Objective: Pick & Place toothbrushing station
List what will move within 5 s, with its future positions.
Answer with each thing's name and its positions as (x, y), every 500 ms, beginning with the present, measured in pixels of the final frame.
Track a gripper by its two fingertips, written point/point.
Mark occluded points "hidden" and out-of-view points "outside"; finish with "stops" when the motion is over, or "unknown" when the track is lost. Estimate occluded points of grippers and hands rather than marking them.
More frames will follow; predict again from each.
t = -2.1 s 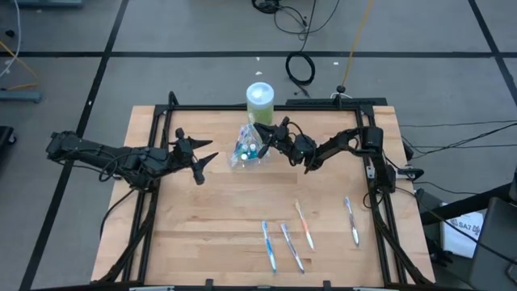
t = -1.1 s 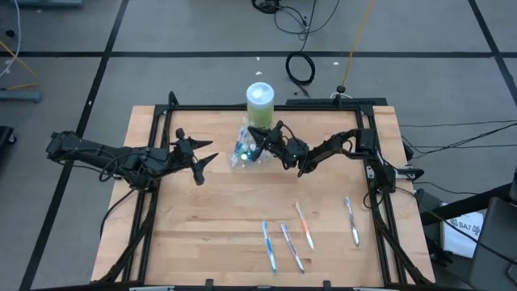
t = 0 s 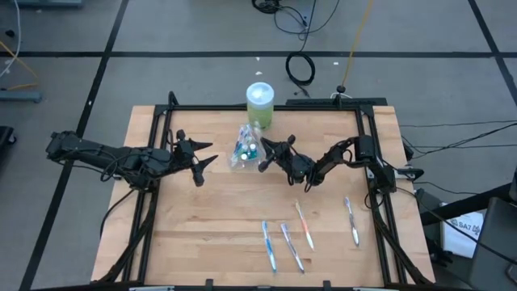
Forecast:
gray and white toothbrush: (352, 221) (352, 221) (352, 221) (352, 221) (352, 221) (352, 221) (353, 220) (319, 204) (295, 191) (274, 179) (262, 178)
robot's left gripper: (213, 144)/(218, 155) (213, 144)/(218, 155) (214, 146)/(219, 157) (215, 149)/(219, 161) (215, 149)/(219, 161) (217, 150)/(221, 162) (217, 150)/(221, 162) (217, 150)/(221, 162) (222, 153)/(225, 164) (242, 164)/(244, 176) (251, 172)/(252, 184)
robot's right gripper: (260, 140)/(261, 139) (256, 146)/(262, 139) (268, 161)/(275, 152) (305, 197)/(311, 190) (340, 205)/(349, 201) (344, 212)/(353, 208) (346, 207)/(347, 206) (313, 197)/(313, 197) (282, 177)/(282, 177) (270, 174)/(270, 174) (258, 177)/(258, 176)

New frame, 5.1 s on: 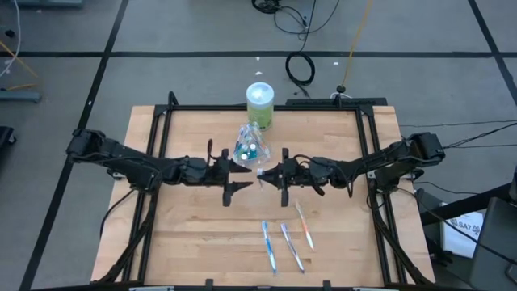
gray and white toothbrush: (260, 178) (260, 178) (260, 174) (260, 175) (257, 171) (249, 161) (241, 150) stops
robot's left gripper: (251, 171)/(253, 183) (256, 168)/(256, 179) (263, 167)/(263, 178) (263, 173)/(263, 179) (262, 174)/(262, 176) (255, 166)/(255, 167) (236, 138)/(237, 139) (238, 141)/(239, 143) (237, 144)/(241, 148) (235, 140)/(241, 147) (236, 148)/(241, 156)
robot's right gripper: (257, 176)/(257, 176) (257, 176)/(257, 175) (257, 171)/(257, 170) (257, 171)/(257, 170) (257, 173)/(257, 171) (262, 173)/(264, 164) stops

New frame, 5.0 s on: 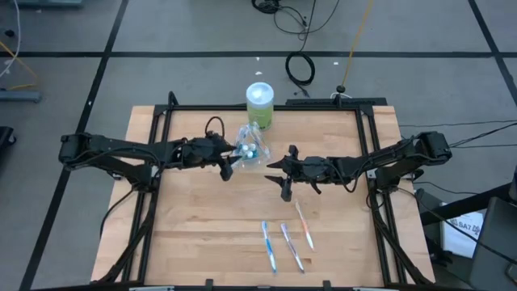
orange and white toothbrush: (305, 226) (305, 226) (305, 226) (305, 226) (305, 225) (298, 216) (263, 162) (257, 138) (252, 136) (253, 138) (255, 140)
robot's left gripper: (236, 148)/(241, 156) (243, 171)/(243, 181) (242, 178)/(242, 189) stops
robot's right gripper: (265, 176)/(267, 166) (265, 181)/(266, 172) (282, 211)/(284, 202) (297, 215)/(301, 207) (298, 210)/(301, 204) (292, 202)/(292, 201) (262, 162)/(263, 161) (256, 135)/(256, 135) (254, 130)/(254, 130) (249, 131)/(249, 130) (252, 137)/(253, 136)

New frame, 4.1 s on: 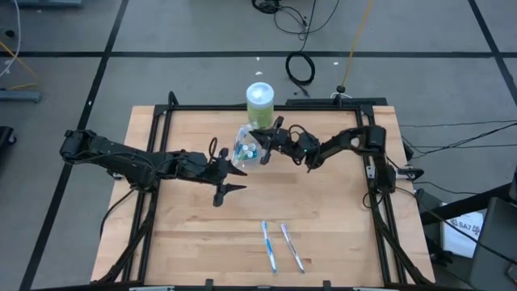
orange and white toothbrush: (251, 136) (253, 138) (255, 140) (257, 142) (259, 143) stops
robot's left gripper: (247, 175)/(246, 186) (246, 176)/(245, 187) (245, 176)/(245, 187) (245, 176)/(245, 187) (245, 178)/(244, 189) (244, 181)/(243, 193) (244, 181)/(243, 192) (246, 190)/(245, 200) (253, 218)/(251, 228) (248, 223)/(249, 234) (243, 230)/(245, 241)
robot's right gripper: (250, 130)/(251, 130) (251, 131)/(251, 130) (252, 138)/(253, 137) (251, 138)/(255, 132) (251, 136)/(257, 128) (267, 165)/(272, 156) (274, 197)/(276, 188) (275, 199)/(277, 191) (271, 200)/(274, 192) (270, 204)/(272, 196) (271, 206)/(272, 197)

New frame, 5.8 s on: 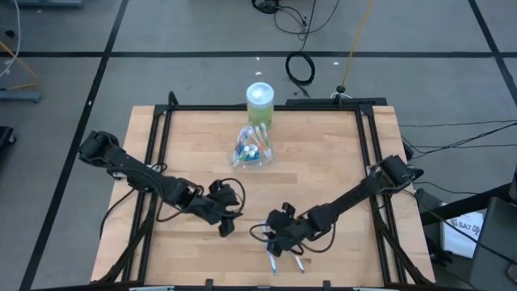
blue and white toothbrush: (269, 247) (269, 239) (268, 231) (275, 208) (275, 196) (272, 199) (270, 200) (270, 200) (269, 200) (265, 199) (263, 197)
robot's left gripper: (239, 204)/(242, 214) (239, 203)/(242, 214) (240, 201)/(242, 211) (238, 189)/(243, 198) (231, 176)/(235, 186) (237, 185)/(238, 196) (253, 187)/(253, 198) (266, 192)/(265, 203) stops
robot's right gripper: (263, 233)/(267, 225) (264, 230)/(267, 222) (264, 218)/(264, 218) (269, 194)/(269, 194) (275, 185)/(275, 185) (271, 189)/(271, 189) (272, 191)/(272, 191) (272, 191)/(272, 191) (272, 191)/(272, 191) (266, 187)/(266, 187) (265, 188)/(265, 188)

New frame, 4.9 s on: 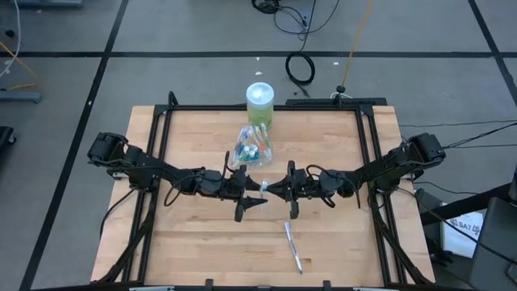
blue and white toothbrush: (263, 197) (263, 197) (264, 196) (257, 185) (250, 173) (238, 151) (240, 147) stops
robot's left gripper: (267, 190)/(267, 201) (267, 190)/(267, 200) (267, 189)/(267, 196) (266, 193)/(266, 193) (253, 173)/(253, 174) (241, 140)/(241, 141) (237, 144)/(238, 145) (238, 148)/(243, 153) (235, 149)/(241, 155) (235, 150)/(236, 151) (235, 153)/(236, 154)

